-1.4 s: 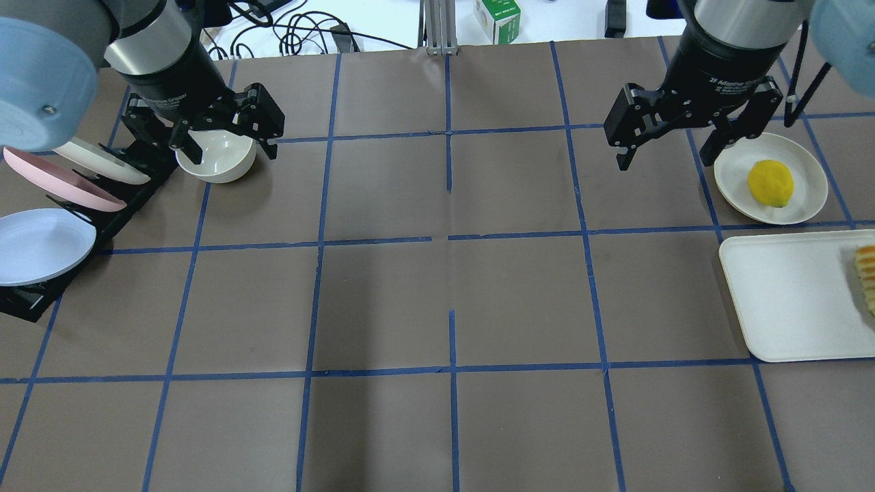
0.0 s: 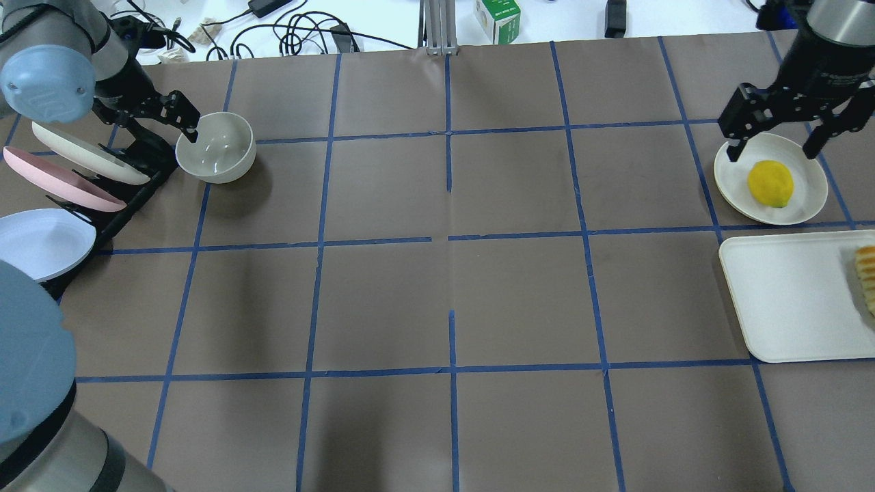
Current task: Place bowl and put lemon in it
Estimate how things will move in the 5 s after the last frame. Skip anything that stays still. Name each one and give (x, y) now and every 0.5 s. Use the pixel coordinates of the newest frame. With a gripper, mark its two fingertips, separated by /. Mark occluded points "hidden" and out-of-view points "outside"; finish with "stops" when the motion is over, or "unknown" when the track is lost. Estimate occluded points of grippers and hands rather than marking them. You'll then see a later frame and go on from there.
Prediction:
white bowl: (216, 148) (216, 148) (216, 148) (216, 148) (222, 148) (237, 147) (300, 140) (373, 164) (444, 201) (446, 212) (442, 221)
yellow lemon: (770, 183) (770, 183) (770, 183) (770, 183) (771, 184) (785, 175) (772, 163) (732, 161) (684, 163) (646, 165) (588, 171)
robot's left gripper: (151, 136)/(198, 138) (167, 147)/(209, 151) (170, 156)/(210, 159) (184, 161)/(208, 161) (197, 158)/(197, 158) (208, 150)/(208, 150) (266, 145)/(266, 145) (382, 176)/(382, 176) (408, 214)/(408, 214) (410, 229)/(410, 229) (383, 204)/(415, 196)
robot's right gripper: (755, 153)/(823, 149) (762, 157)/(820, 151) (752, 168)/(804, 162) (739, 181)/(788, 176) (743, 186)/(780, 181) (763, 176)/(797, 172) (749, 162)/(786, 159) (700, 157)/(739, 155) (658, 162)/(697, 160) (591, 169)/(631, 166) (566, 171)/(607, 170)

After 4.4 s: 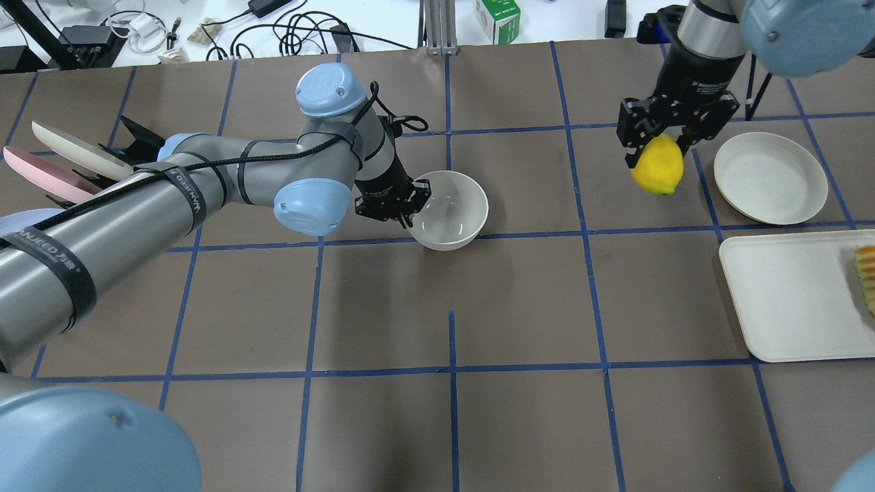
yellow lemon: (658, 164) (598, 170) (560, 171) (501, 180) (458, 198) (442, 215) (440, 228) stops
robot's left gripper: (410, 228)/(410, 228) (394, 213)/(415, 208) (318, 166)/(374, 160) (218, 143)/(284, 141) (204, 145)/(273, 142) (209, 159)/(277, 156) (212, 162)/(280, 158) (210, 155)/(280, 153) (217, 160)/(287, 159) (216, 160)/(286, 159) (205, 156)/(276, 154)
robot's right gripper: (604, 168)/(644, 165) (569, 171)/(610, 169) (545, 169)/(585, 169) (476, 178)/(513, 180) (429, 201)/(464, 203) (422, 216)/(455, 218) (425, 224)/(457, 227) (425, 224)/(461, 228) (435, 195)/(488, 200) (505, 169)/(569, 176) (584, 163)/(659, 174)

